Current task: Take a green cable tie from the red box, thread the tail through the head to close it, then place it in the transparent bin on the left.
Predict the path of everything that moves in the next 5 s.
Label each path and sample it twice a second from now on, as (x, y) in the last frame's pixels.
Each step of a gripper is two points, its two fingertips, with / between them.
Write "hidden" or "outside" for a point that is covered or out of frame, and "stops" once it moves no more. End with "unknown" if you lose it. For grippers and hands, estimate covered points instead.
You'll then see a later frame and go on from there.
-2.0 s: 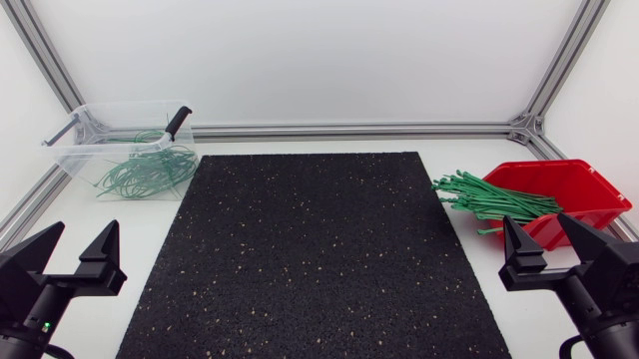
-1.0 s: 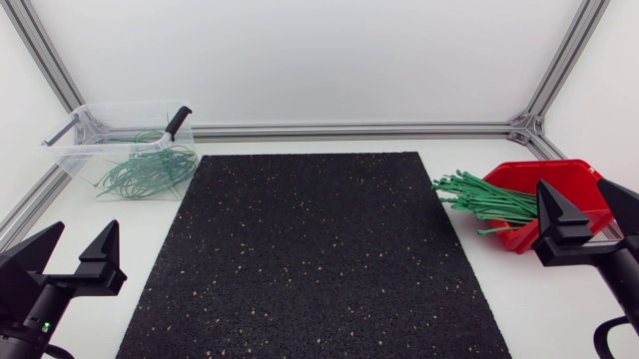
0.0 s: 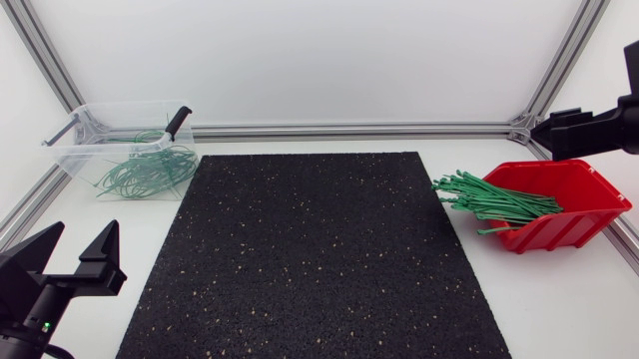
green cable tie: (519, 226) (519, 226) (519, 226) (519, 226) (519, 226) (519, 226) (519, 226) (519, 226) (518, 225) hidden (506, 194)
robot's right gripper: (525, 135)/(585, 124) (519, 162)/(553, 135) (528, 195)/(535, 154) (528, 228)/(514, 191) (507, 252)/(495, 221) (501, 247)/(491, 222) (495, 245)/(488, 228) (489, 241)/(486, 231) (488, 233)/(488, 232) (493, 227)/(492, 226) (482, 183)/(481, 182)

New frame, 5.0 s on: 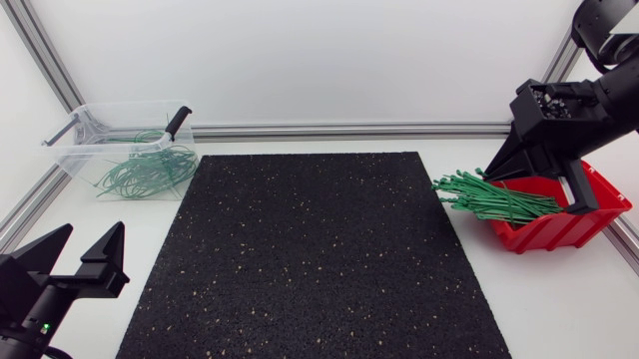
green cable tie: (506, 194) (490, 168) (444, 186) (389, 233) (364, 242) (345, 244) (330, 242) (311, 229) (300, 225) (298, 224) (301, 230)
robot's left gripper: (72, 225)/(127, 223) (69, 211)/(124, 209) (116, 206)/(163, 209) (185, 197)/(223, 223) (248, 191)/(271, 225) (278, 192)/(293, 230) (305, 184)/(314, 228) (307, 180)/(312, 224) (304, 169)/(305, 199) (302, 174)/(302, 192) (301, 185)/(301, 191)
robot's right gripper: (482, 183)/(481, 182) (470, 138)/(470, 137) (427, 152)/(426, 151) (364, 203)/(364, 202) (338, 214)/(337, 214) (320, 203)/(319, 202) (311, 197)/(310, 197) (295, 184)/(294, 183) (287, 181)/(286, 180) stops

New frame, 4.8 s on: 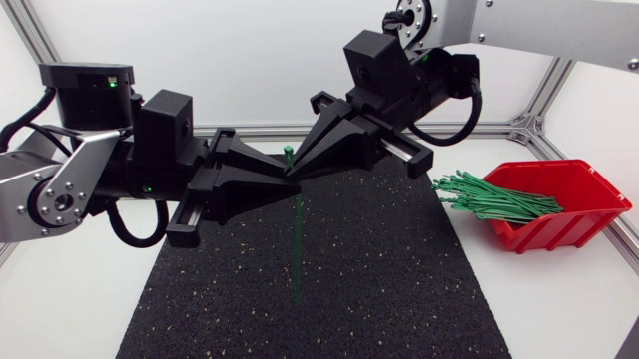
green cable tie: (298, 224) (306, 239) (296, 247) (292, 226) (293, 193) (297, 186) (302, 192) (305, 188) (306, 181) stops
robot's left gripper: (301, 180)/(301, 193) (301, 189)/(301, 190) (294, 196)/(294, 197) (294, 177)/(294, 177) (301, 143)/(301, 143) (299, 125)/(299, 125) (305, 128)/(305, 128) (309, 131)/(309, 131) (310, 130)/(311, 131) (307, 108)/(308, 109) (297, 89)/(298, 88)
robot's right gripper: (284, 181)/(283, 180) (284, 185)/(281, 182) (313, 172)/(296, 154) (305, 185)/(300, 166) (313, 170)/(315, 151) (305, 148)/(308, 137) (294, 146)/(296, 138) (293, 151)/(293, 148) (295, 149)/(296, 148) (295, 137)/(295, 137) (295, 131)/(295, 131)

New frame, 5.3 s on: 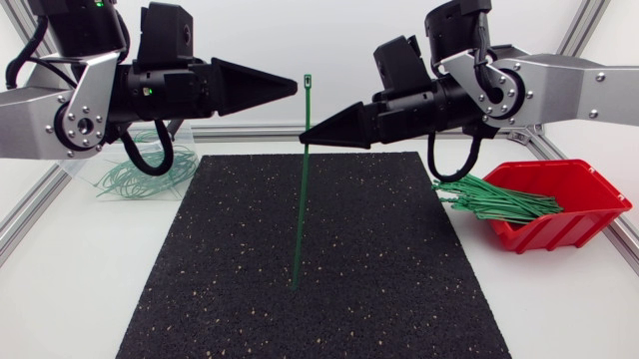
green cable tie: (304, 182) (302, 184) (300, 185) (299, 186) (296, 190) (296, 190) (296, 190) (297, 188) (296, 193) (296, 193) (293, 210)
robot's left gripper: (298, 91)/(299, 90) (306, 102)/(308, 102) (307, 103)/(308, 104) (306, 105)/(308, 105) (308, 105)/(309, 106) (307, 106)/(309, 107) (305, 106)/(306, 107) (303, 105)/(304, 106) (303, 105)/(304, 105) (303, 105)/(304, 105) (305, 112)/(305, 112)
robot's right gripper: (296, 139)/(296, 139) (294, 135)/(294, 135) (293, 137)/(293, 137) (291, 139)/(291, 139) (288, 141)/(288, 141) (288, 143)/(288, 143) (289, 142)/(289, 142) (289, 142)/(289, 142) (288, 146)/(288, 146) stops

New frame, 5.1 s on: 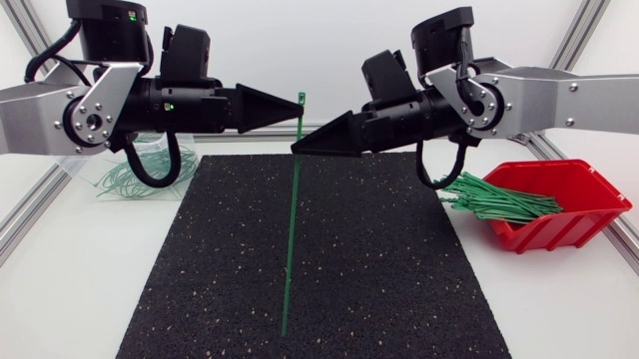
green cable tie: (293, 213) (272, 191) (263, 195) (255, 198) (249, 202) (249, 206) (247, 209) (243, 213) (240, 217) stops
robot's left gripper: (304, 114)/(304, 114) (287, 102)/(287, 102) (260, 111)/(260, 111) (264, 120)/(264, 120) (269, 133)/(269, 133) (270, 137)/(270, 137) (266, 139)/(266, 139) (266, 139)/(266, 139) (266, 141)/(266, 141) (259, 144)/(259, 144) (261, 150)/(261, 150)
robot's right gripper: (288, 149)/(290, 148) (311, 163)/(321, 155) (313, 198)/(324, 175) (313, 207)/(325, 164) (288, 211)/(286, 161) (273, 240)/(255, 195) (257, 251)/(230, 219) (241, 262)/(224, 246) (232, 268)/(219, 258) (226, 266)/(215, 258) (220, 268)/(210, 261)

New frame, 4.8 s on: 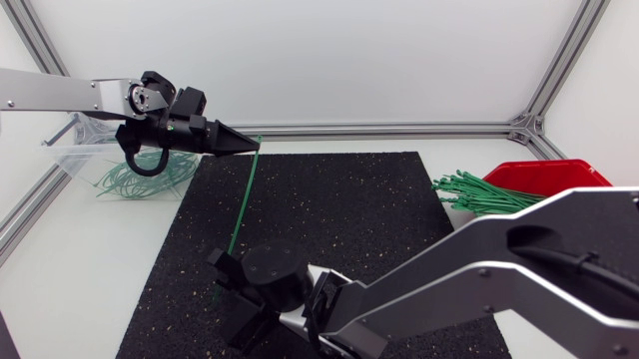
robot's left gripper: (260, 148)/(260, 148) (261, 150)/(261, 150) (261, 150)/(261, 150) (261, 153)/(261, 153) (263, 155)/(263, 155) (264, 157)/(264, 157) (265, 159)/(265, 159) (265, 162)/(265, 162) (258, 152)/(258, 152) (261, 156)/(261, 156) (266, 162)/(266, 162)
robot's right gripper: (224, 270)/(213, 262) (217, 267)/(209, 261) (218, 273)/(211, 269) (220, 276)/(215, 274) (218, 276)/(217, 276) (212, 271)/(211, 271) (206, 267)/(204, 266) (208, 265)/(199, 260) (225, 276)/(216, 272) (225, 274)/(216, 269) (218, 272)/(210, 268)

